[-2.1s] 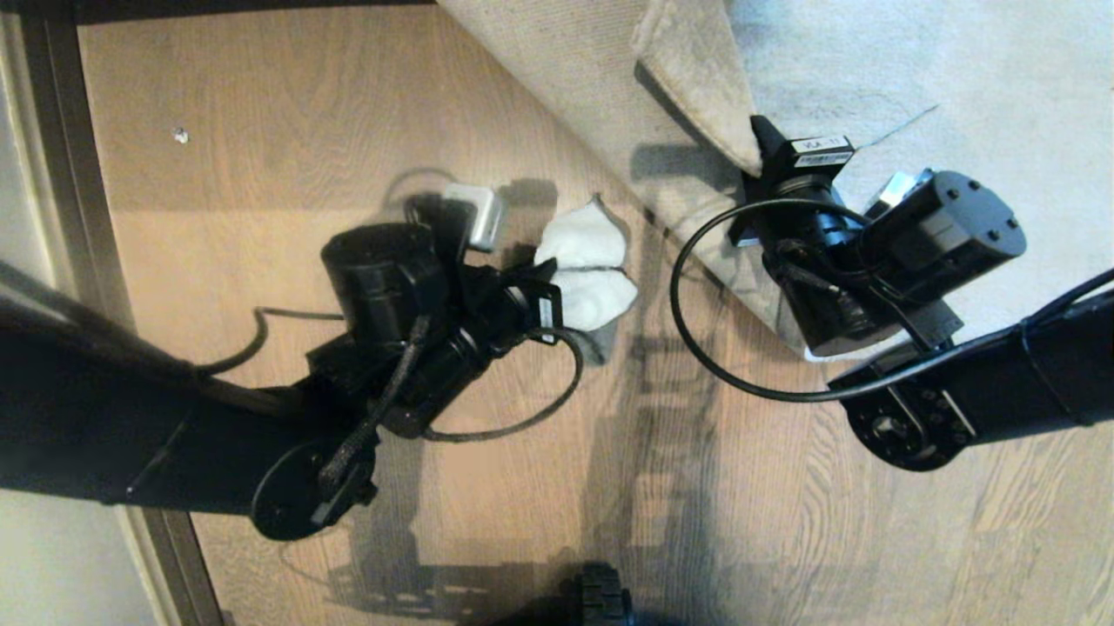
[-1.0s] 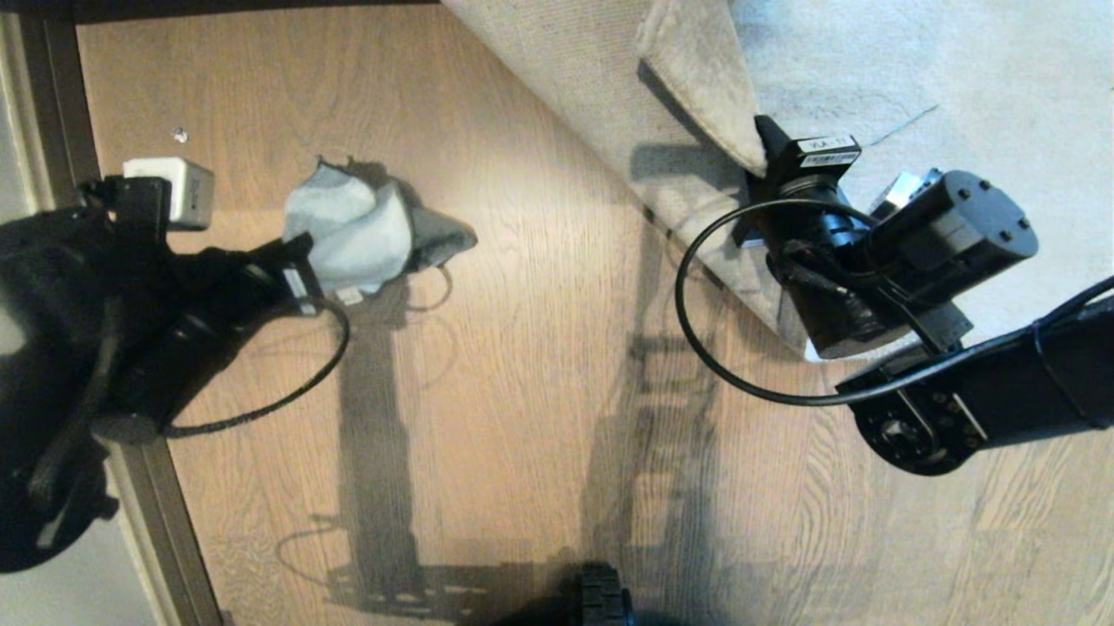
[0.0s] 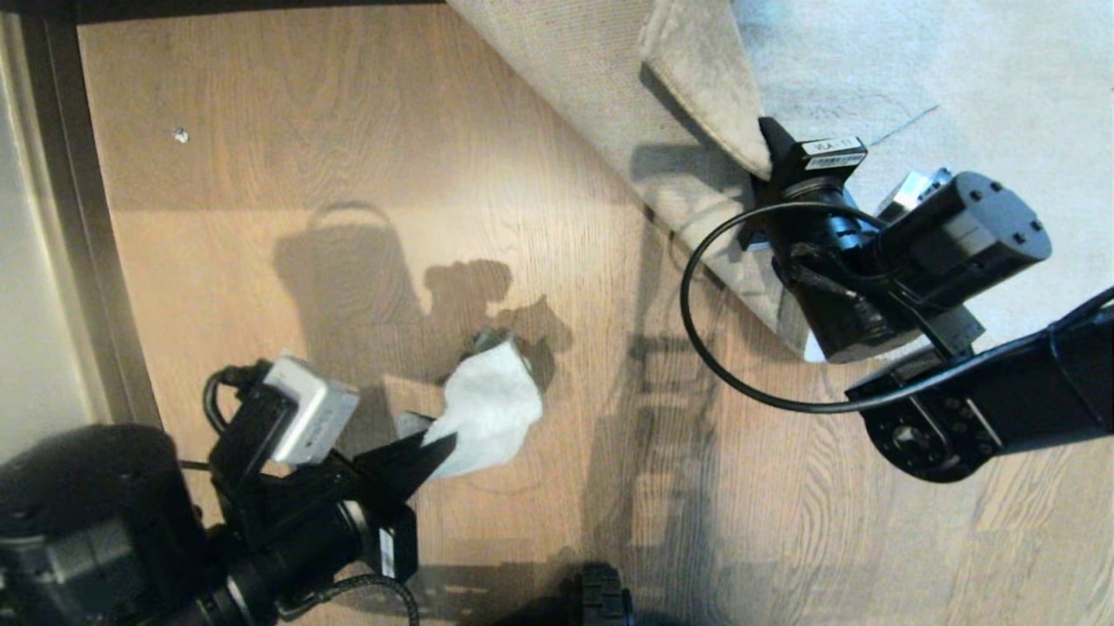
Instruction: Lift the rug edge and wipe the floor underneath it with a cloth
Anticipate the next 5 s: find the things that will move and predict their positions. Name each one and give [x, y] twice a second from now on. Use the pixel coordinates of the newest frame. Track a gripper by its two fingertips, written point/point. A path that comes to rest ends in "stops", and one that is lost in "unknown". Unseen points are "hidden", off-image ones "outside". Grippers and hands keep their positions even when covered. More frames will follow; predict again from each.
light grey cloth: [479, 407] [558, 358] [594, 301] [507, 282] [421, 262] [338, 261] [272, 332] [205, 403] [205, 476] [223, 549] [215, 563]
robot's left gripper: [449, 438]/[453, 440] [546, 390]/[550, 392] [592, 319]/[596, 320] [514, 224]/[517, 225] [380, 203]/[384, 203] [276, 269]/[281, 269] [188, 349]/[194, 349] [121, 438]/[127, 437] [43, 576]/[50, 575] outside outside

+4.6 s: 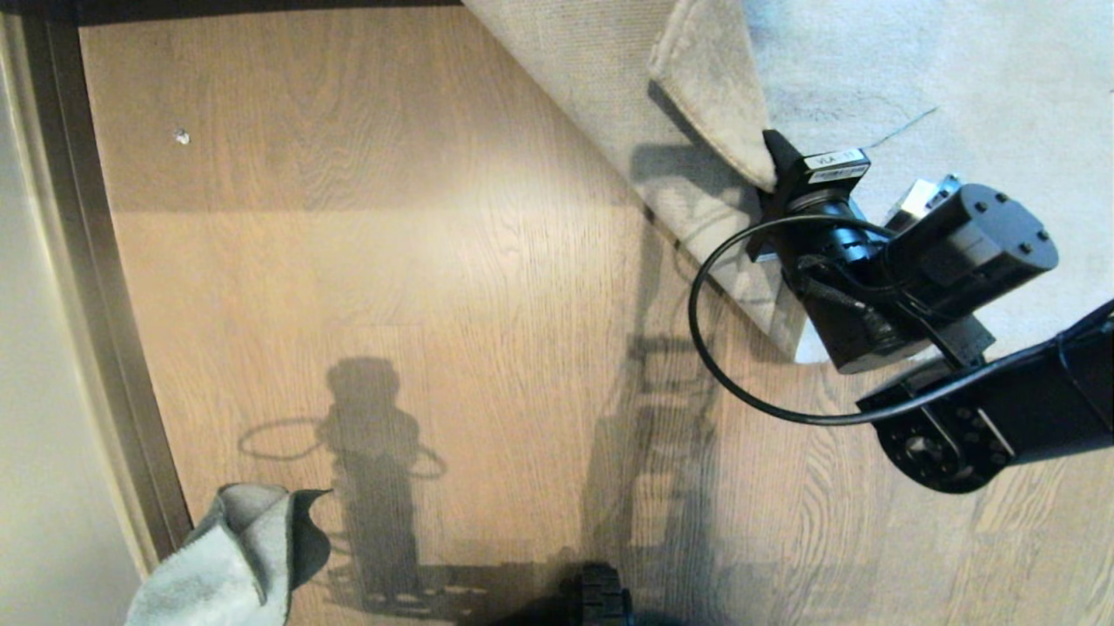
light grey cloth: [226, 563] [212, 563] [198, 563] [185, 563] [177, 561] stops
beige and grey rug: [839, 153] [837, 153] [835, 153] [832, 153] [823, 156] [818, 156] [818, 157] [816, 158] [816, 158] [799, 165] [780, 173]
robot's right gripper: [753, 157]/[749, 169] [749, 160]/[745, 173] [744, 163]/[740, 175] [741, 163]/[737, 175] [704, 154]/[700, 167] [687, 127]/[682, 141] [688, 133]/[682, 148] [687, 145]/[681, 160] [698, 125]/[677, 176] [633, 189]/[618, 262] [544, 287]/[555, 352]

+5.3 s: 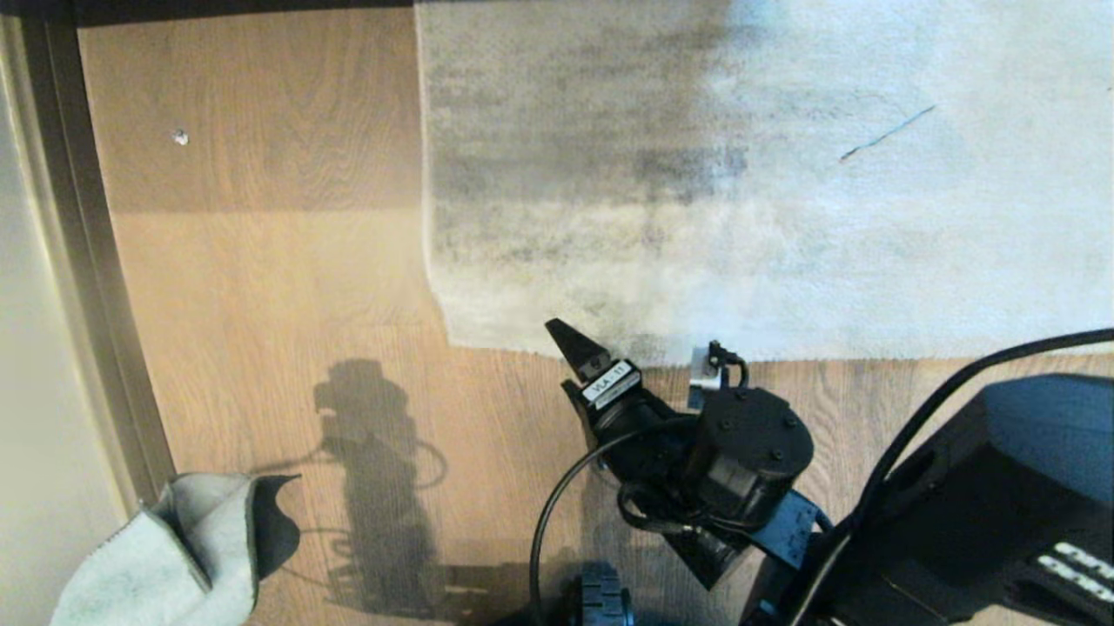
robot's right gripper: [528, 327]/[548, 386] [523, 364]/[552, 417] [529, 362]/[557, 411] [543, 367]/[549, 375] [542, 333]/[543, 334] [562, 311]/[563, 312] [560, 317]/[561, 318] [563, 315]/[564, 316] [569, 326]/[570, 327] [574, 340]/[575, 341] [586, 339]/[587, 340]

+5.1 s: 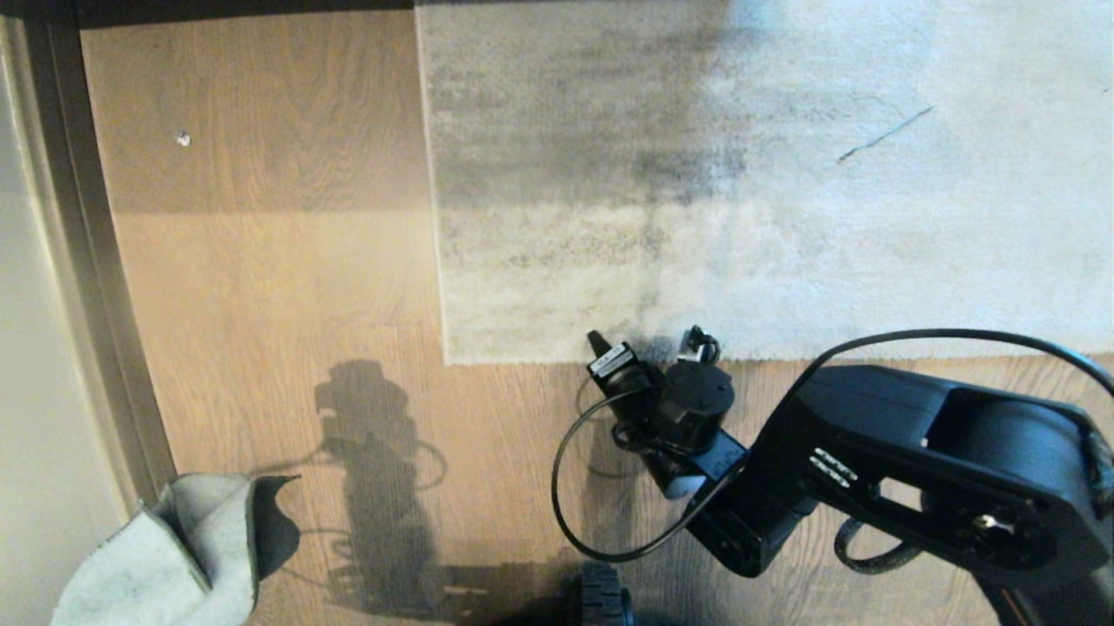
robot's right gripper: [587, 340]/[588, 341] [588, 336]/[589, 337] [604, 320]/[605, 321] [656, 323]/[657, 324] [740, 356]/[741, 356] [827, 400]/[828, 400] [863, 392]/[864, 392] [904, 376]/[906, 376] [954, 362]/[957, 362] [1003, 350]/[1006, 351] [1044, 342]/[1046, 342]

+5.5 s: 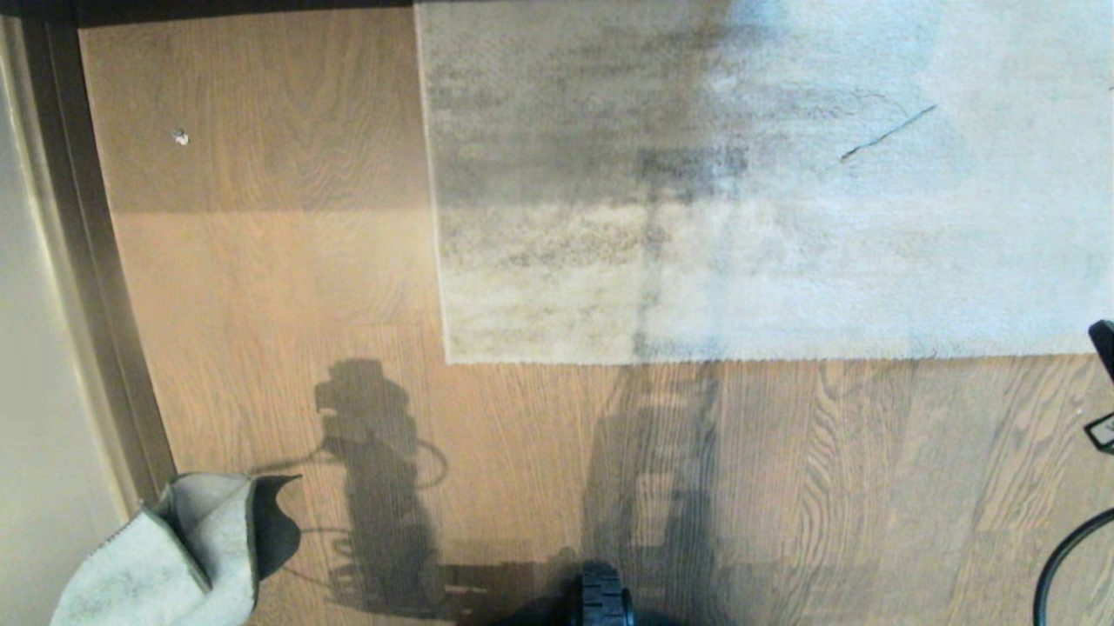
robot's right gripper: [1062, 337]/[1064, 338] [1094, 358]/[1097, 359] outside outside [1102, 581]/[1104, 580] outside outside outside outside outside outside

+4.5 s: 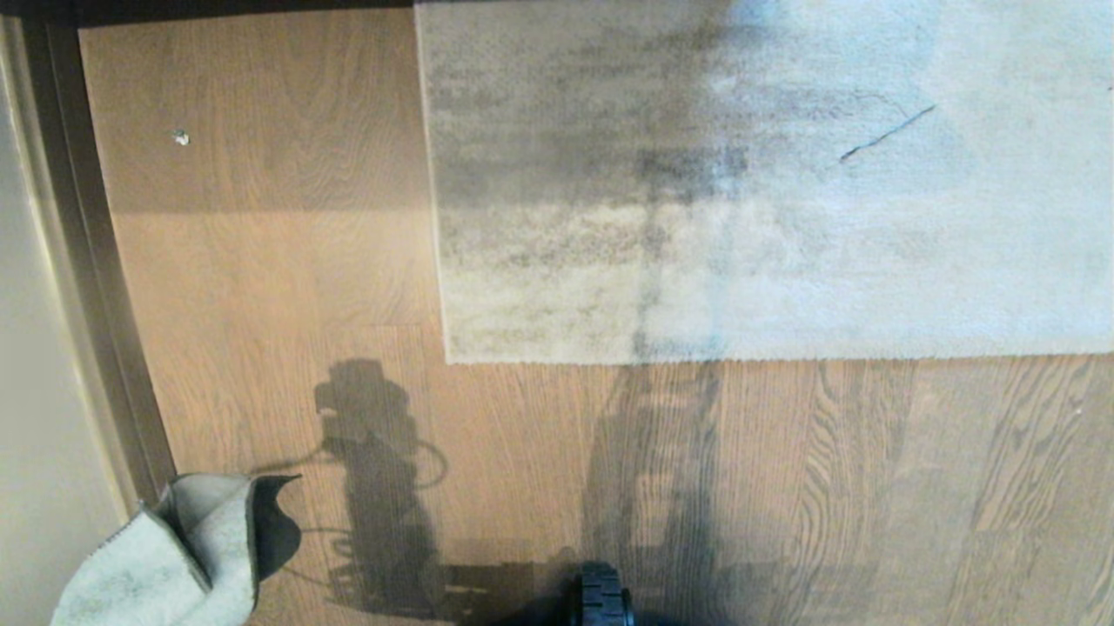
light grey cloth: [174, 560] [174, 560] [174, 560] [174, 560] [174, 560] [174, 560] [171, 559] [175, 537] [207, 438] [231, 346] [244, 320]
robot's left gripper: outside outside outside outside outside outside outside outside [111, 495]/[117, 495] [167, 373]/[172, 373] [181, 354]/[187, 353]

